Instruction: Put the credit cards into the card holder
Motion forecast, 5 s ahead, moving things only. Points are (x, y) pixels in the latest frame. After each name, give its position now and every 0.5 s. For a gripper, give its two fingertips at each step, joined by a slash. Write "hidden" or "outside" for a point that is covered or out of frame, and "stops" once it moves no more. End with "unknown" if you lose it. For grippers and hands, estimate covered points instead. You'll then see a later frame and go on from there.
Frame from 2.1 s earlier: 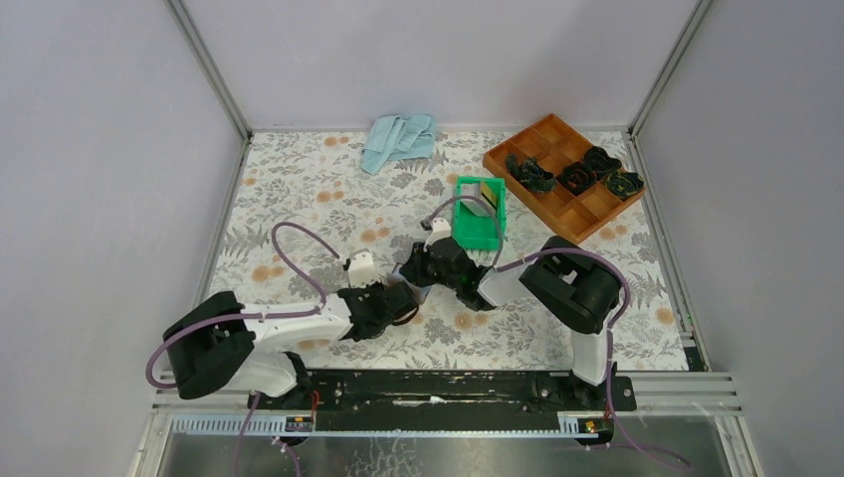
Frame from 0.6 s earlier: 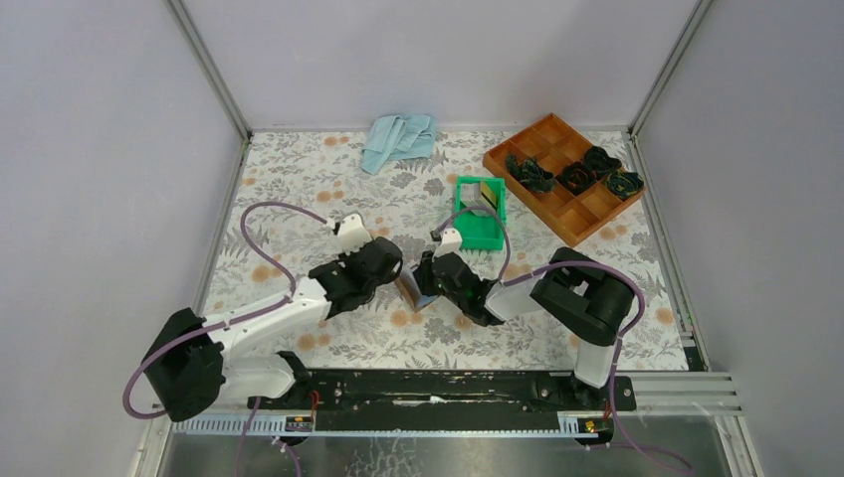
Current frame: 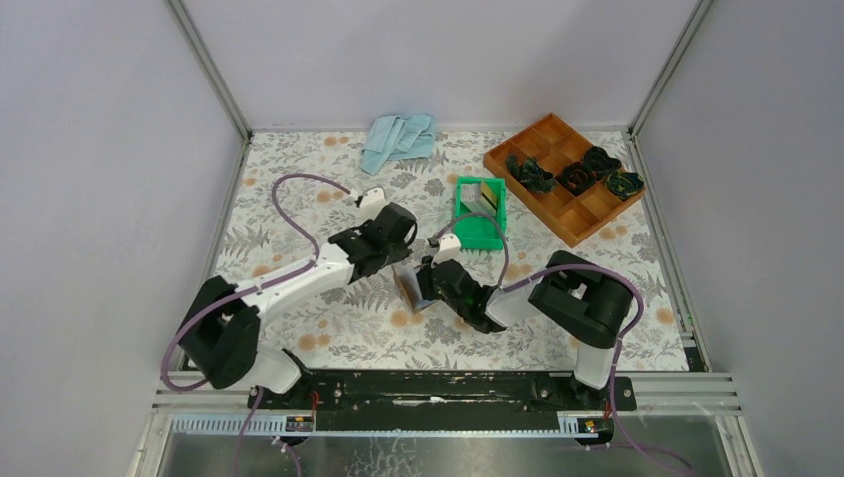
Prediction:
robot's left gripper: (395, 247)/(400, 245) (408, 239)/(412, 238) (414, 251)/(417, 250) (413, 257)/(415, 257) (411, 261)/(411, 261) (408, 262)/(408, 262) (399, 272)/(399, 272) (404, 253)/(404, 253) (417, 257)/(418, 257) (407, 268)/(407, 268) (400, 273)/(400, 273)

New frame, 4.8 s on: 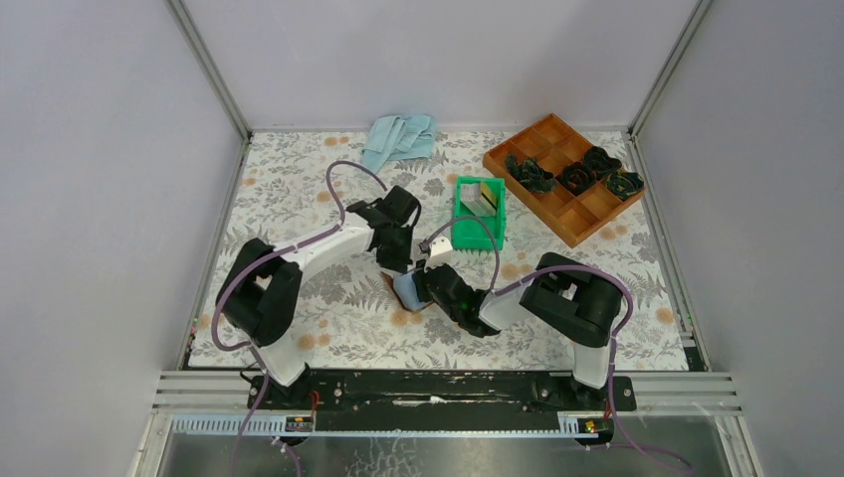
robot's left gripper: (404, 269)/(404, 269) (394, 283)/(394, 283) (393, 298)/(393, 298) (389, 309)/(389, 309) (388, 312)/(388, 312) (390, 310)/(390, 310) (391, 306)/(391, 306) (394, 297)/(395, 297) stops
robot's right gripper: (413, 275)/(416, 274) (413, 275)/(415, 274) (413, 275)/(415, 274) (412, 275)/(414, 274) (410, 275)/(412, 274) (409, 275)/(412, 274) (413, 278)/(417, 277) (415, 279)/(421, 277) (418, 273)/(426, 269) (417, 264)/(431, 259) (434, 238)/(459, 233)

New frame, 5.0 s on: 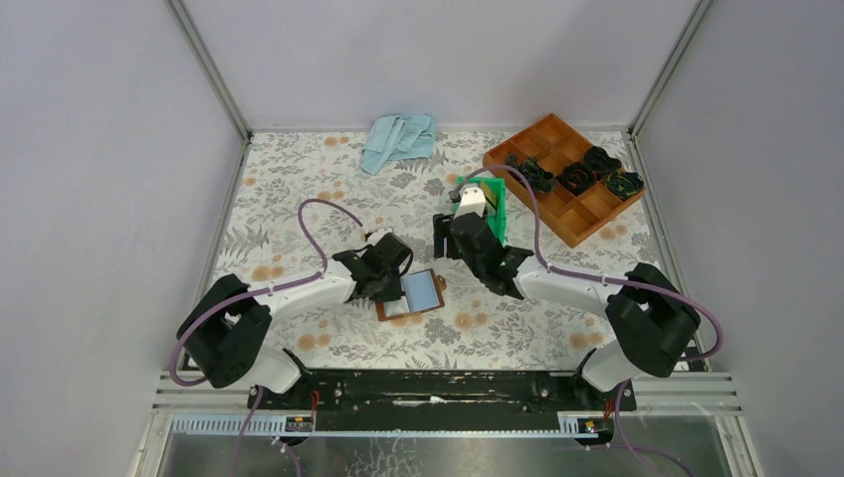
robot's right gripper: (436, 235)/(462, 230) (454, 185)/(482, 183) (466, 181)/(494, 180) (470, 185)/(496, 186) (469, 188)/(487, 190) (474, 189)/(484, 190) (478, 192)/(485, 193) (483, 190)/(488, 190) (478, 189)/(495, 190) (472, 189)/(493, 191) (478, 188)/(482, 188)

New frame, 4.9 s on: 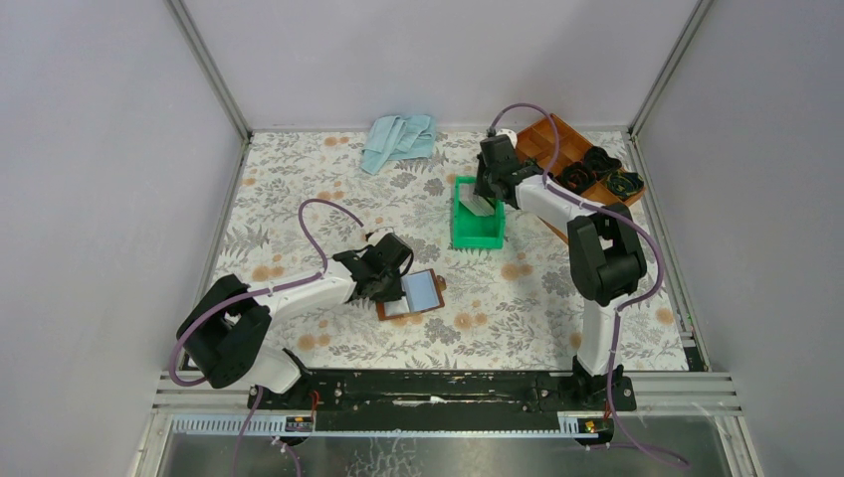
robot's right gripper: (478, 188)/(482, 188) (480, 187)/(483, 188) (483, 187)/(485, 187) (484, 188)/(488, 189) (483, 188)/(487, 188) (483, 187)/(487, 188) (484, 186)/(488, 187) (484, 187)/(488, 187) (492, 190)/(495, 191) (497, 192)/(497, 192) (500, 190)/(500, 190)

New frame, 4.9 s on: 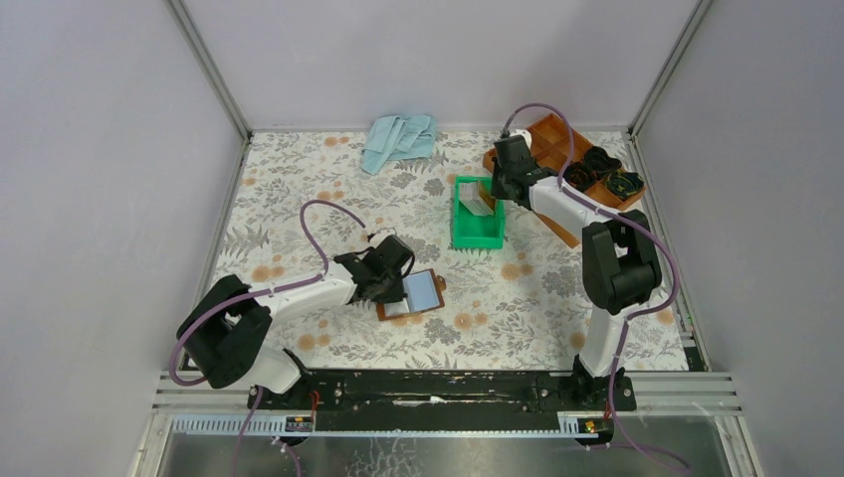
orange credit card: (489, 195) (494, 192) (504, 195) (492, 224) (460, 259) (438, 282) (427, 294) (419, 299) (413, 299) stops
robot's right gripper: (499, 190)/(499, 190) (506, 179)/(506, 179) (519, 191)/(519, 191) (502, 221)/(502, 221) (471, 254)/(471, 254) (445, 275)/(445, 275) (439, 288)/(439, 288) (424, 286)/(424, 286) stops

